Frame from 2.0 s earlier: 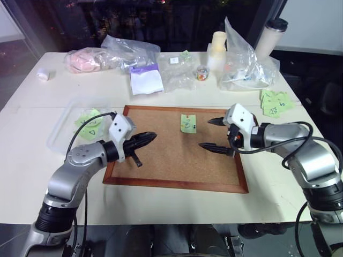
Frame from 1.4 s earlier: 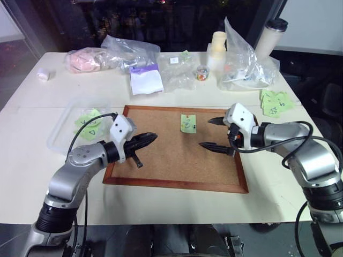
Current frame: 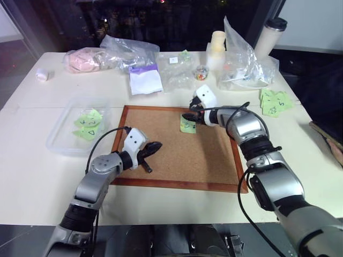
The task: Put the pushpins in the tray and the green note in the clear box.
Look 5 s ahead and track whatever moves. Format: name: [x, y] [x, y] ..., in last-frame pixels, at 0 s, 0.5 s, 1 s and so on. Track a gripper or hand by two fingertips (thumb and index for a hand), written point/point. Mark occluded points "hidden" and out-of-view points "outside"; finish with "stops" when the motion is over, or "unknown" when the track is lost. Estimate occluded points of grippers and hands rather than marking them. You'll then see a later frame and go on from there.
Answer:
green note marked 8: [188, 124] [187, 123] [189, 124] [189, 124] [190, 124] [190, 124] [190, 124] [190, 124] [191, 124] [196, 123] [194, 122]
red pushpin: hidden [186, 116] [189, 111] [240, 115] hidden hidden hidden [251, 124] [251, 124] hidden hidden
teal pushpin: [194, 126] [193, 126] [195, 127] [195, 127] [196, 127] [196, 127] [196, 127] [195, 127] [203, 122] [223, 110] hidden
yellow pushpin: [183, 126] [182, 126] [183, 126] [184, 126] [184, 126] [184, 126] [184, 126] [184, 126] [186, 126] [191, 125] [190, 125]
wood-framed corkboard: [177, 148] [176, 148] [178, 148] [178, 149] [179, 149] [179, 149] [179, 149] [179, 149] [181, 149] [186, 148] [185, 147]
small brown tray: hidden [243, 122] hidden [245, 123] [246, 123] [246, 123] [246, 123] [246, 123] [248, 123] [254, 124] [253, 123]
smartphone: [329, 136] [323, 143] [323, 143] [322, 144] [322, 145] [322, 145] [322, 145] [322, 145] [322, 145] [323, 145] [320, 144]
right gripper: [182, 115]/[190, 109] [184, 116]/[186, 114] [188, 110]/[190, 108] [238, 113]/[238, 108] [237, 118]/[239, 116] [218, 111]/[234, 104] [197, 125]/[204, 120] [192, 127]/[197, 125] [201, 122]/[203, 120] [222, 110]/[223, 107] [238, 109]/[238, 106]
human hand: [327, 139]/[330, 147] [328, 169]/[318, 154] [323, 164]/[327, 168] outside outside outside outside outside outside outside outside

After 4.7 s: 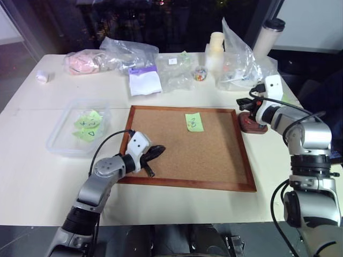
green note marked 8: [194, 122] [195, 122] [195, 123] [195, 123] [195, 123] [195, 123] [195, 123] [195, 123] [196, 123] [199, 122] [201, 121]
teal pushpin: [238, 103] hidden [264, 126] hidden hidden hidden hidden [264, 126] [264, 126] [265, 126] hidden
left gripper: [166, 148]/[164, 146] [166, 148]/[165, 146] [166, 148]/[164, 146] [166, 148]/[165, 146] [167, 148]/[165, 146] [167, 148]/[165, 146] [166, 148]/[165, 146] [166, 148]/[165, 146] [167, 148]/[165, 146] [167, 148]/[165, 147] [174, 142]/[171, 140]
right gripper: [237, 102]/[237, 100] [238, 113]/[239, 110] [252, 118]/[252, 115] [259, 118]/[260, 116] [247, 113]/[260, 111] [208, 116]/[223, 111] [193, 121]/[205, 115] [187, 124]/[195, 120] [189, 125]/[190, 124] [191, 124]/[193, 123] [193, 122]/[195, 121]

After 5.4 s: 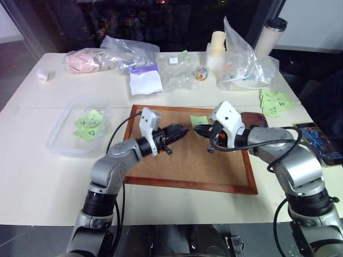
green note marked 8: [200, 125] [202, 129] [200, 127] [194, 131] [175, 140] [157, 131] [141, 111] [138, 110] [120, 103] [85, 100] [81, 111]
left gripper: [189, 129]/[182, 126] [193, 115]/[191, 116] [198, 122]/[196, 122] [189, 125]/[188, 125] [174, 133]/[172, 132] [156, 124]/[154, 123] [139, 104]/[137, 103] [136, 104]/[134, 103] [117, 97]/[115, 96] [90, 92]/[79, 91] [98, 99]/[74, 97]
right gripper: [193, 128]/[195, 127] [196, 134]/[197, 132] [195, 130]/[197, 129] [208, 120]/[209, 118] [251, 109]/[252, 107] [253, 120]/[258, 117] [244, 116]/[262, 109] [248, 120]/[264, 113] [228, 120]/[244, 109] [197, 139]/[206, 121] [198, 140]/[207, 122]

